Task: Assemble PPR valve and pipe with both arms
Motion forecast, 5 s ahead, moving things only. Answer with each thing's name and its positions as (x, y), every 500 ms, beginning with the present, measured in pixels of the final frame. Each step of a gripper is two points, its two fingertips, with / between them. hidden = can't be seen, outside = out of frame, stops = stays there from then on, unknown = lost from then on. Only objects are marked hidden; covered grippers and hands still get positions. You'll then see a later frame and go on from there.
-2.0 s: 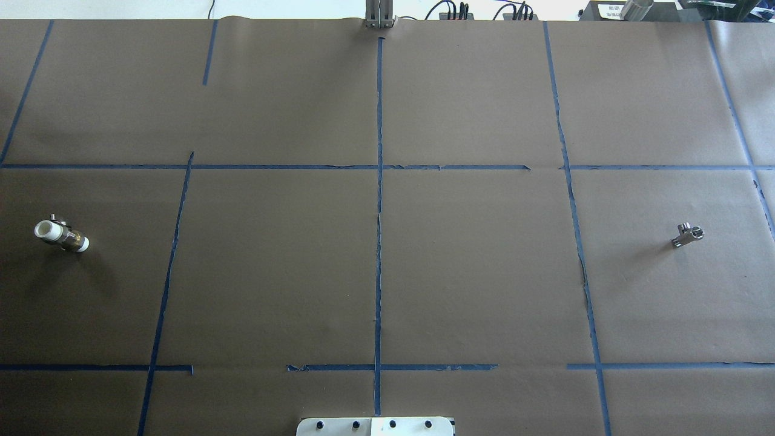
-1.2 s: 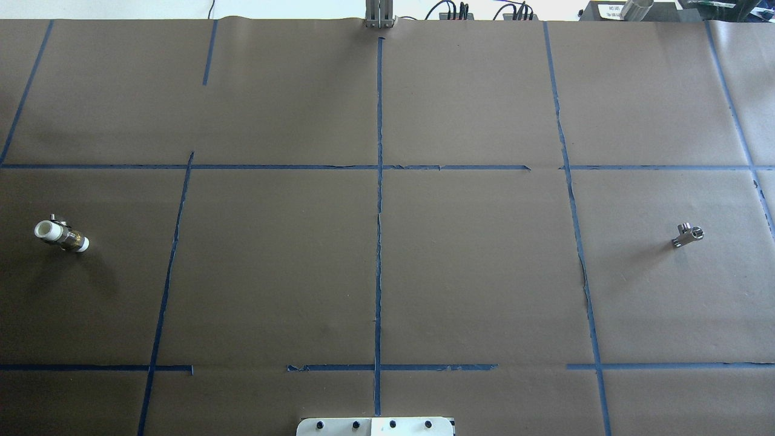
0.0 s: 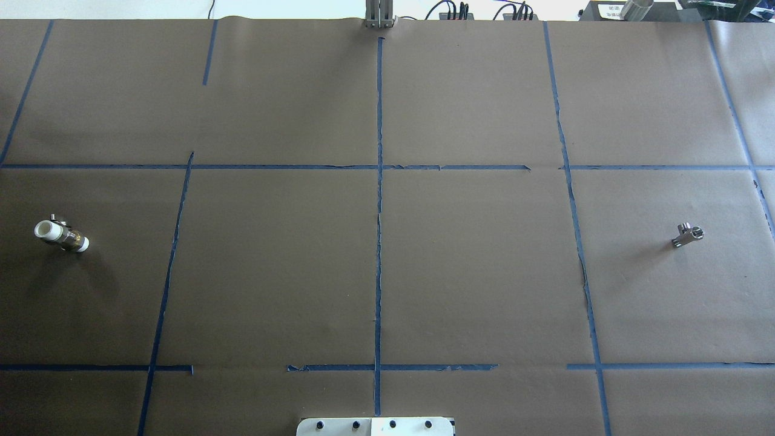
white PPR valve with metal body: (62, 236) (62, 236) (62, 236) (63, 236) (67, 237) (76, 228) (123, 223) (241, 227) (349, 219) (370, 231) (377, 235)
robot's left gripper: outside (14, 216)/(59, 218) (31, 224)/(75, 227) (50, 227)/(70, 229) (50, 226)/(69, 228) (53, 220)/(71, 222) (86, 197)/(108, 198) (216, 214)/(238, 210) (340, 213)/(359, 207) (366, 225)/(384, 220) (363, 230)/(387, 223)

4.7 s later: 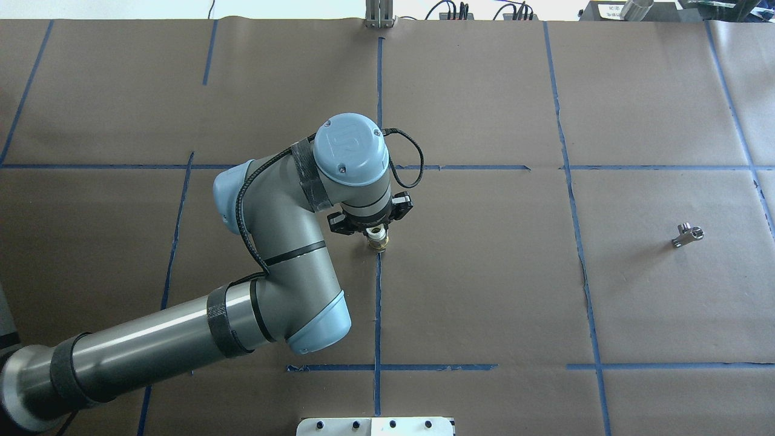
robot's left gripper: (367, 228)/(385, 223) (359, 229)/(391, 220) (346, 231)/(394, 222) (261, 224)/(311, 228) (107, 181)/(154, 197) outside outside stops
robot's right gripper: outside outside outside outside outside outside (727, 178)/(772, 174) (672, 212)/(716, 208) (664, 228)/(706, 222) (669, 234)/(709, 228) (676, 235)/(696, 232)

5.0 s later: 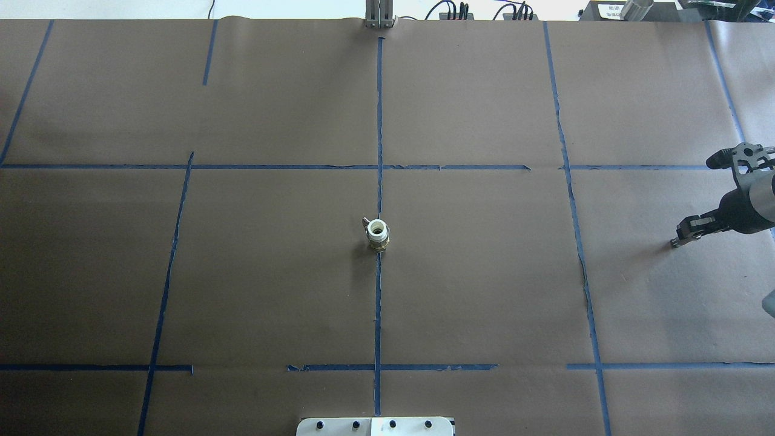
small chrome pipe fitting: (688, 235) (641, 214) (594, 193) (529, 186) (427, 205) (387, 216) (377, 222) stops
robot's right gripper: (676, 235)/(696, 232) (668, 226)/(682, 224) (609, 187)/(624, 186) (508, 176)/(523, 180) (411, 192)/(426, 199) (370, 216)/(384, 225) stops

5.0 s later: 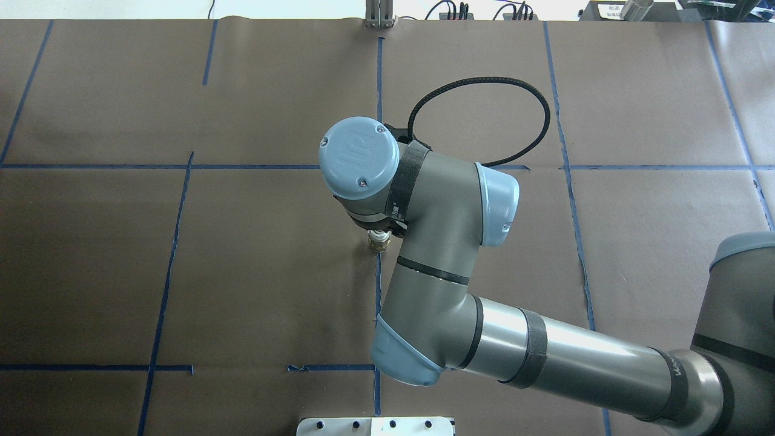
robot's right gripper: (373, 218)/(387, 226) (373, 222)/(387, 230) (368, 219)/(393, 233) (362, 202)/(408, 223) (413, 158)/(463, 172) (548, 115)/(598, 118) (687, 123)/(734, 114) outside outside outside outside

